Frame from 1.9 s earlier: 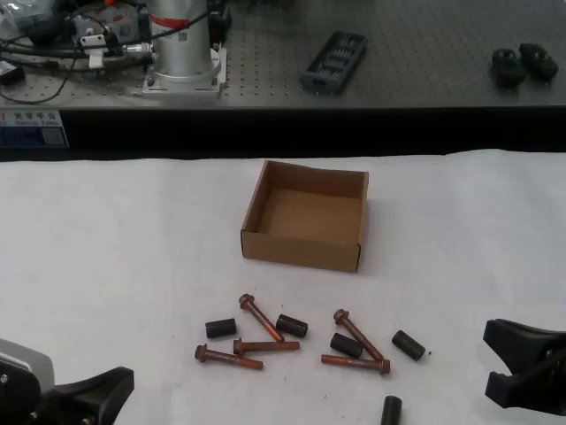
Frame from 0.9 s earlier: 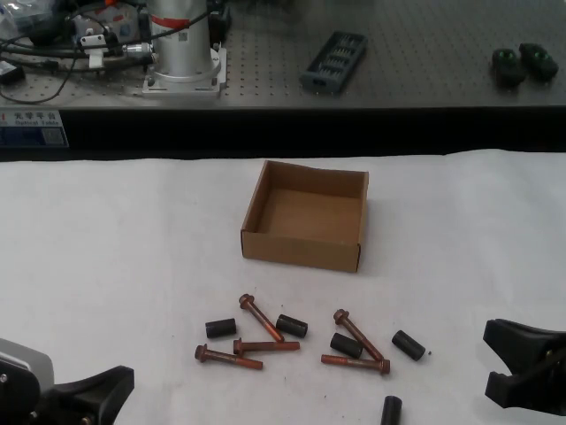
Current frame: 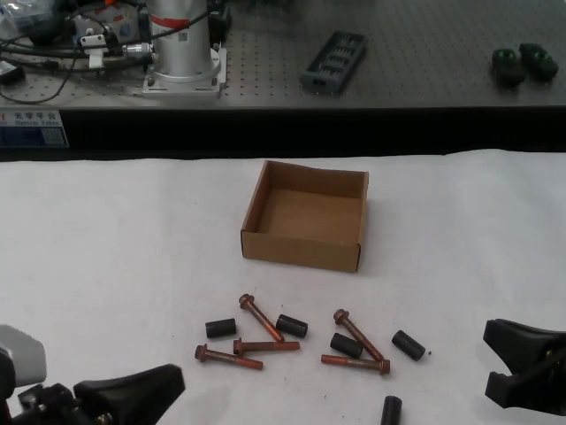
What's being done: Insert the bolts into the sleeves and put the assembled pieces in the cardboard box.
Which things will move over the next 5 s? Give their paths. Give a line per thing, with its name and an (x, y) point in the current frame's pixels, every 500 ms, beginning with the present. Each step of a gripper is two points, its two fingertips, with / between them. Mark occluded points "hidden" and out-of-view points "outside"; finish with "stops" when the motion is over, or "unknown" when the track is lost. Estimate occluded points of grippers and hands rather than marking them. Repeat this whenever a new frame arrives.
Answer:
copper flange bolt: (356, 363) (356, 363) (356, 363) (356, 363) (359, 359) (358, 355) (357, 354) (371, 361) (371, 367) (371, 370) (374, 369)
robot's left gripper: (156, 388)/(157, 388) (211, 382)/(212, 382) (298, 349)/(298, 350) (359, 367)/(366, 388) (355, 369)/(355, 390) (351, 354)/(350, 375) (352, 355)/(351, 376) (379, 363)/(379, 384) (373, 363)/(374, 384) (372, 375)/(373, 385) (373, 372)/(375, 392)
robot's right gripper: (495, 331)/(499, 331) (495, 331)/(499, 331) (496, 329)/(499, 328) (458, 353)/(460, 353) (445, 366)/(446, 366) (466, 342)/(467, 342) (466, 342)/(467, 342) (465, 344)/(466, 344) (464, 349)/(464, 349) (503, 271)/(502, 270) (541, 236)/(539, 235)

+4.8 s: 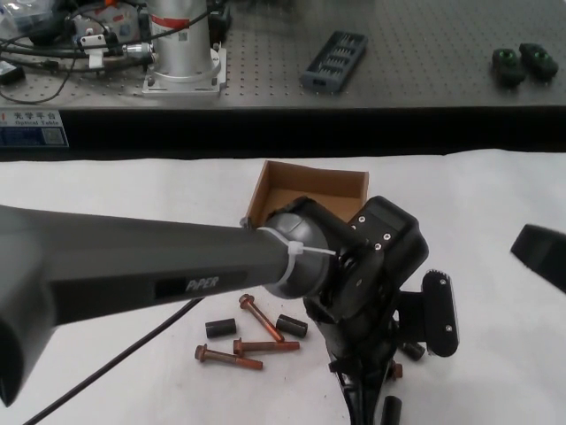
copper flange bolt: (371, 370) (380, 369) (390, 367) (396, 332) (308, 187) (232, 166) (210, 179) (195, 168) (195, 168) (196, 167) (200, 166)
robot's left gripper: (373, 379)/(374, 390) (366, 383)/(367, 400) (368, 388)/(369, 397) (403, 357)/(409, 363) (303, 210)/(310, 211) (220, 168)/(227, 168) (200, 197)/(204, 193) (194, 173)/(198, 169) (194, 173)/(198, 169) (195, 174)/(199, 170) (191, 167)/(194, 162)
robot's right gripper: (537, 239)/(535, 238) (556, 219)/(553, 218) (559, 215)/(556, 214) (534, 228)/(532, 228) (555, 152)/(554, 154) (488, 252)/(491, 252) (419, 331)/(421, 330) (410, 341)/(430, 329) (405, 355)/(422, 341) (401, 370)/(416, 354) (402, 365)/(409, 359)

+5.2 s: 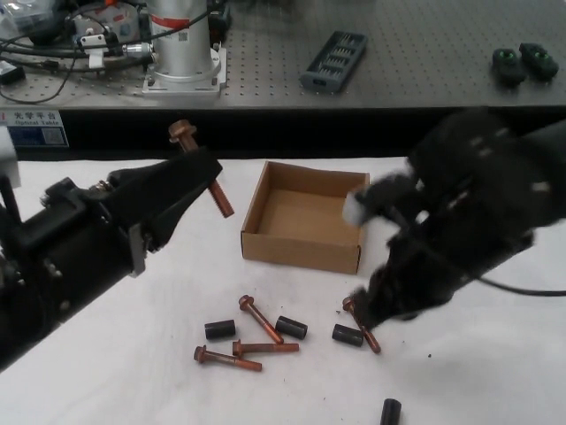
copper flange bolt: (203, 167) (276, 174) (317, 205) (319, 222) (341, 237) (350, 245) (353, 254) (349, 259) (340, 212) (329, 190) (313, 207)
black sleeve: hidden (378, 319) (358, 283) (351, 301) (349, 309) (350, 310) (356, 301) (353, 288) (342, 217) (330, 182) (314, 202)
robot's left gripper: (206, 176)/(209, 172) (279, 181)/(282, 177) (320, 217)/(321, 214) (322, 231)/(324, 228) (351, 248)/(354, 246) (352, 249)/(354, 249) (353, 254)/(356, 254) (353, 269)/(358, 272) (282, 196)/(304, 203) (161, 210)/(189, 215) (133, 230)/(157, 233)
robot's right gripper: (381, 336)/(388, 330) (376, 331)/(382, 327) (354, 296)/(358, 291) (347, 314)/(351, 310) (345, 322)/(348, 318) (345, 324)/(348, 319) (355, 311)/(358, 307) (353, 314)/(356, 310) (355, 273)/(359, 271) (321, 172)/(326, 174) (315, 174)/(335, 183)

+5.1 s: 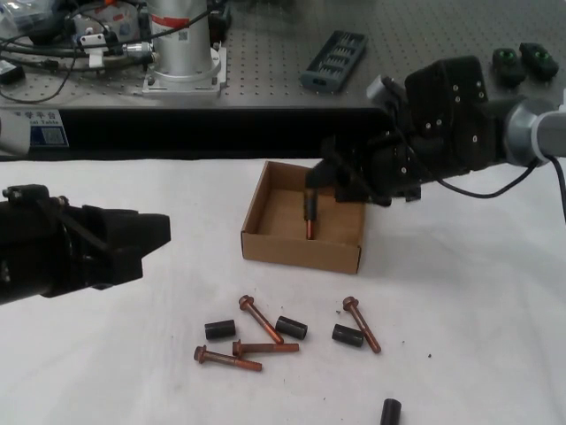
copper flange bolt: (310, 211) (277, 218) stops
black sleeve: (310, 205) (275, 212) (272, 213) (272, 213) (272, 213) (272, 213) (272, 213) (272, 213) (272, 213) (272, 213) hidden
robot's left gripper: (133, 231)/(157, 234) (161, 276)/(184, 273) (242, 285)/(258, 275) (252, 327)/(265, 315) (261, 332)/(275, 322) (237, 323)/(251, 312) (248, 305)/(261, 295) (241, 314)/(255, 304) (243, 322)/(256, 313) (241, 330)/(252, 323) (250, 334)/(257, 329)
robot's right gripper: (314, 181)/(337, 193) (368, 198)/(390, 200) (444, 259)/(470, 259) (493, 346)/(521, 352) (520, 333)/(547, 339) (521, 345)/(548, 352) (516, 396)/(544, 403) (508, 406)/(534, 415) (507, 403)/(533, 411) stops

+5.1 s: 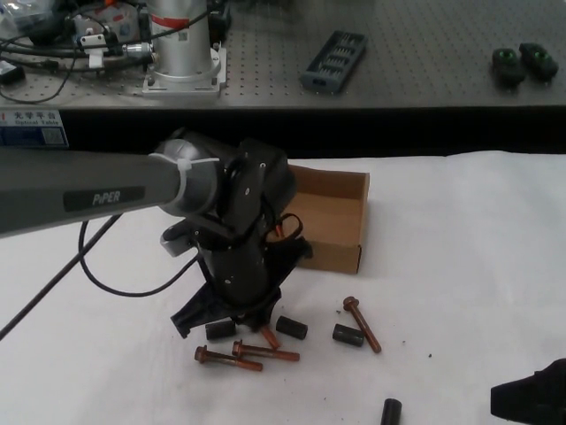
copper flange bolt: (259, 324) (270, 203) (281, 163) (233, 116) (232, 163) (245, 228) (241, 235) (205, 218) (229, 199) (273, 185) (288, 189)
black sleeve: (390, 413) (390, 413) (390, 413) (390, 413) (390, 413) (393, 415) (390, 412) (371, 375) (369, 351) (373, 337) (352, 309)
black sleeve: (291, 328) (334, 311) stops
robot's left gripper: (256, 330)/(263, 326) (263, 193)/(270, 188) (275, 160)/(281, 156) (239, 132)/(240, 128) (221, 131)/(220, 129) (241, 222)/(244, 223) (241, 222)/(244, 223) (204, 215)/(209, 215) (238, 215)/(241, 213) (290, 177)/(293, 176) (286, 185)/(290, 184)
robot's right gripper: (506, 401)/(532, 410) (506, 388)/(526, 396) (454, 408)/(475, 421) (405, 423)/outside (381, 403)/(408, 416) (380, 414)/outside (388, 419)/(403, 422) (358, 362)/(367, 358) (396, 376)/(403, 367) (380, 358)/(386, 348) (348, 310)/(354, 304)

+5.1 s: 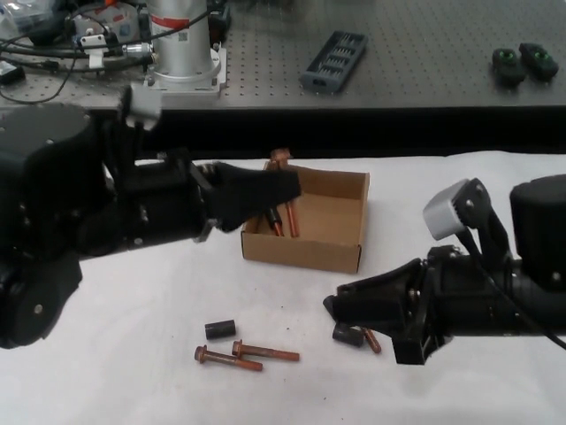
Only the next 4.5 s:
copper flange bolt: (287, 191) (310, 222) (319, 237) (330, 244) (340, 245) (338, 243) (335, 241) (332, 238) (319, 212) (307, 185)
black sleeve: (348, 304) (338, 314) (335, 309) (333, 306) (333, 307) (335, 306) (340, 303) (341, 302) (327, 316) (308, 318)
robot's left gripper: (288, 192)/(292, 192) (314, 227)/(318, 227) (321, 239)/(325, 239) (338, 243)/(341, 244) (342, 241)/(345, 242) (337, 240)/(341, 241) (335, 239)/(339, 240) (334, 238)/(338, 238) (317, 217)/(322, 219) (305, 174)/(310, 176)
robot's right gripper: (343, 306)/(349, 300) (334, 319)/(338, 313) (330, 305)/(333, 300) (329, 306)/(333, 301) (329, 307)/(332, 302) (328, 308)/(332, 303) (338, 303)/(340, 298) (338, 303)/(340, 298) (335, 297)/(337, 291) (304, 334)/(307, 326)

